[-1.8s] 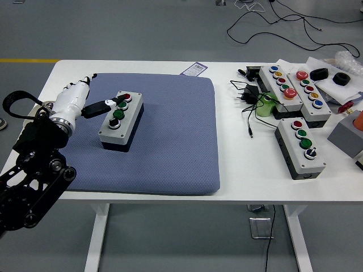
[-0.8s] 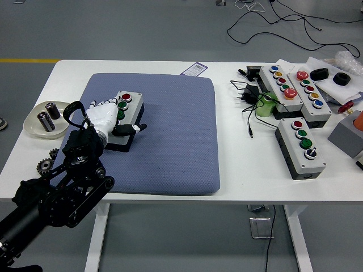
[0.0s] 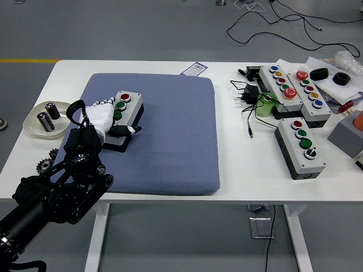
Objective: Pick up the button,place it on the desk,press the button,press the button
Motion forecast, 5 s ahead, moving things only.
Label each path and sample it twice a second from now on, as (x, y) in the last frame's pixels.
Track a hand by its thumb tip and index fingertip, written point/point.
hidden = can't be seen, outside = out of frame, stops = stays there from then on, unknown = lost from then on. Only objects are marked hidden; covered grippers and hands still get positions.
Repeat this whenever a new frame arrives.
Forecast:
grey push-button box: (120, 121) (119, 120) (118, 121) (117, 118) (124, 117) (134, 119) (143, 131) (147, 132) (151, 137) (150, 142) (150, 142)
white five-fingered robot hand: (141, 128)/(114, 99) (137, 132)/(110, 102) (133, 131)/(107, 105) (125, 125)/(102, 102) (127, 125)/(112, 100) (134, 130)/(125, 101) (141, 145)/(139, 112) (145, 146)/(145, 113) (148, 151)/(150, 118) (146, 155)/(149, 122) (146, 155)/(149, 122)

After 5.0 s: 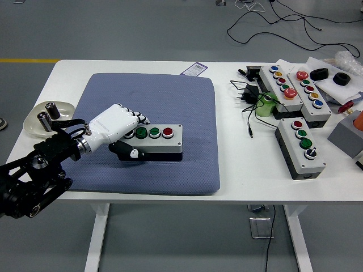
white five-fingered robot hand: (146, 155)/(149, 122) (145, 155)/(152, 121) (148, 127)/(144, 81) (159, 110)/(150, 85) (169, 119)/(161, 114) (170, 131)/(162, 128) (170, 137)/(162, 134) (171, 137)/(163, 134) (184, 138)/(176, 135) (184, 141)/(176, 137) (182, 142)/(173, 137)

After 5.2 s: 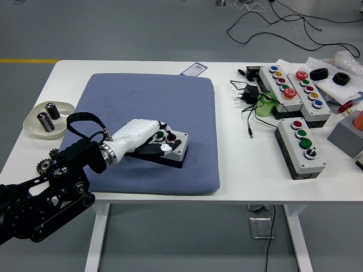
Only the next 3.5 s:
white five-fingered robot hand: (181, 141)/(172, 137) (168, 98)/(162, 98) (83, 54)/(81, 54) (73, 65)/(83, 71) (73, 63)/(86, 69) (77, 66)/(90, 72) stops

